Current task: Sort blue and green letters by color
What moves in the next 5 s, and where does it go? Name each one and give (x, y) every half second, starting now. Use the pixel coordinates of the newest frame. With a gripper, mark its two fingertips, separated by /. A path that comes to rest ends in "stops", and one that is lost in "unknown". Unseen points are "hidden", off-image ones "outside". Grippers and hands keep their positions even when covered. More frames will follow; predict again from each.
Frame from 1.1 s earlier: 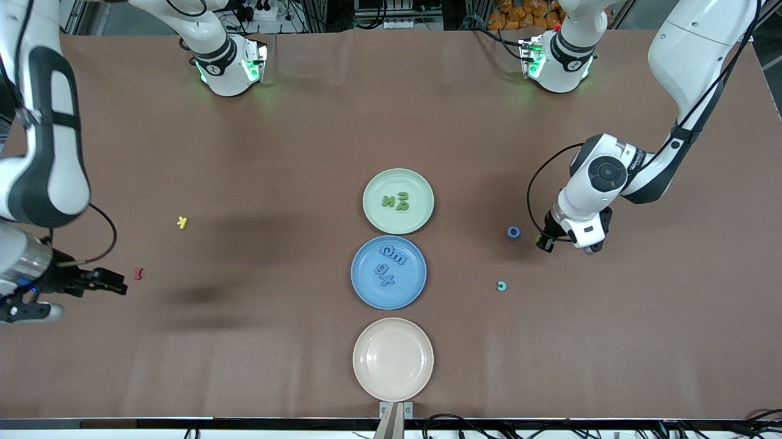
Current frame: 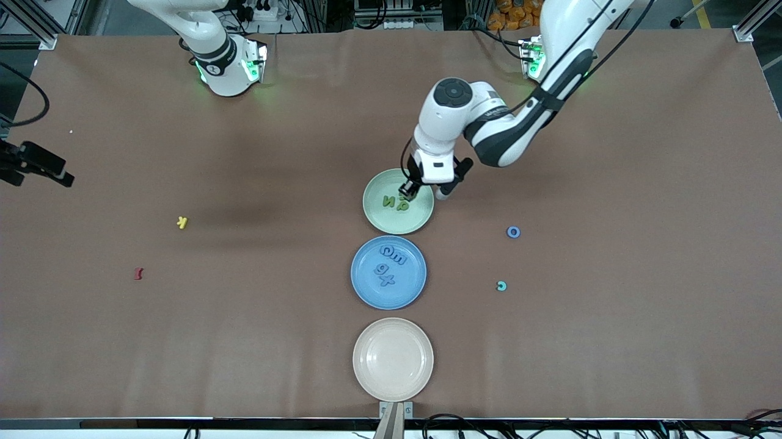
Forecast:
robot's left gripper: (407, 199)/(412, 192) (413, 208)/(427, 189) (472, 239)/(493, 216) (502, 244)/(530, 227) (514, 237)/(545, 228) (536, 222)/(570, 217) (578, 207)/(618, 200) (602, 184)/(648, 183) (620, 162)/(670, 163) (635, 153)/(688, 154) (635, 154)/(688, 155)
robot's right gripper: (25, 182)/(71, 183) outside/(46, 159) outside/(47, 180) outside/(49, 183) (13, 197)/(65, 200) (21, 199)/(71, 203) (29, 200)/(79, 203) (38, 200)/(88, 202) (47, 195)/(95, 197) stops

